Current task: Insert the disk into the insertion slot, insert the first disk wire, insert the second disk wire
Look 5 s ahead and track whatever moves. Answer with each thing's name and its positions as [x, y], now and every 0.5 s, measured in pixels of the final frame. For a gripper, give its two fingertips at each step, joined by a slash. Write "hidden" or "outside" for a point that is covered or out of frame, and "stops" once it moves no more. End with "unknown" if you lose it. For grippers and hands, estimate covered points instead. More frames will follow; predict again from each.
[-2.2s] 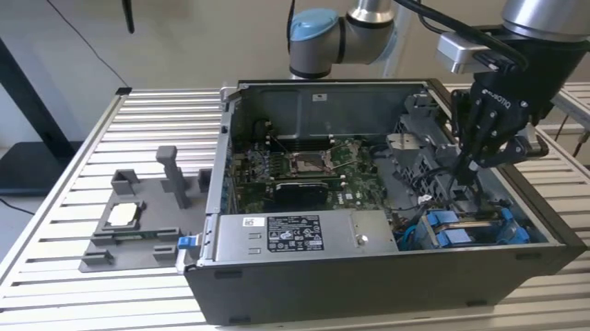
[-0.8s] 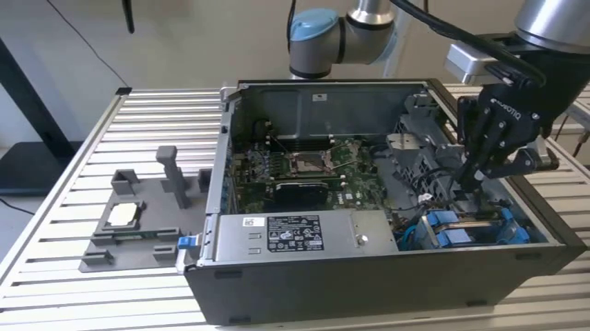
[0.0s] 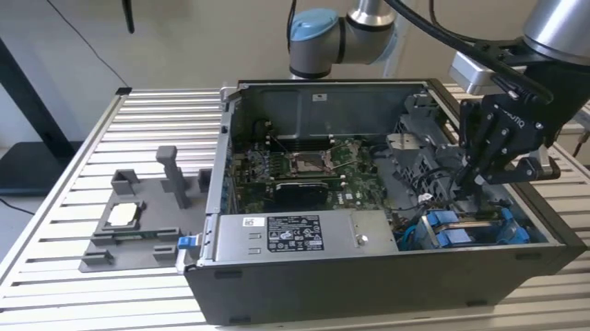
black disk cable connector: [460, 192] [460, 192] [460, 192] [460, 192] [460, 192] [461, 194] [463, 196] [464, 198] [465, 200] [467, 202] [468, 204]
gripper: [464, 183]/[467, 187] [464, 183]/[467, 187] [464, 183]/[467, 187] [464, 183]/[467, 187] [462, 182]/[465, 186] [465, 185]/[467, 189] [468, 188]/[470, 192] [470, 193]/[472, 197] [470, 197]/[473, 201] stops

